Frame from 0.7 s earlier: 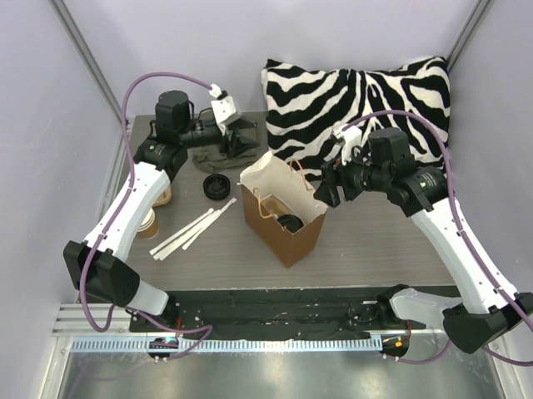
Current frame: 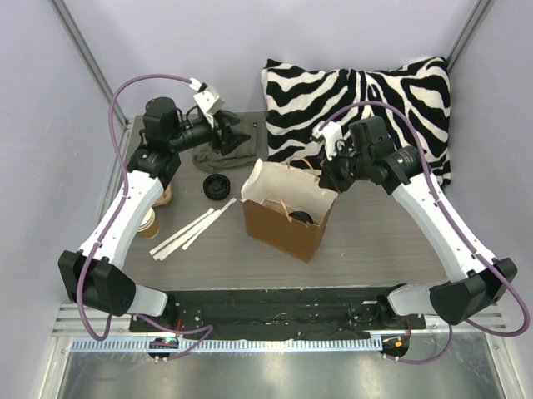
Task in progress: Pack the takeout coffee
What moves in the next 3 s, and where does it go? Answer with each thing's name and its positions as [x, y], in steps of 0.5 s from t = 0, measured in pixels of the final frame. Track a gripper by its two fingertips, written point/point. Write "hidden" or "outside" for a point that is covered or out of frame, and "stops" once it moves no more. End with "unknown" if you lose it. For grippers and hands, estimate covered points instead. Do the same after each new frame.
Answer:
brown paper bag: [288, 211] [290, 201] [278, 182] [277, 177] stops
coffee cup with black lid: [299, 223] hidden [289, 188] hidden hidden hidden hidden
robot's left gripper: [240, 121]/[251, 135] [235, 130]/[247, 144] [231, 136]/[243, 149] [224, 135]/[244, 151] [202, 111]/[229, 121] [169, 134]/[197, 137] [176, 206]/[203, 214]
robot's right gripper: [322, 183]/[322, 183] [319, 165]/[319, 165] [310, 152]/[310, 152] [303, 150]/[306, 138] [300, 136]/[311, 110] [352, 127]/[382, 117] [356, 193]/[386, 191]

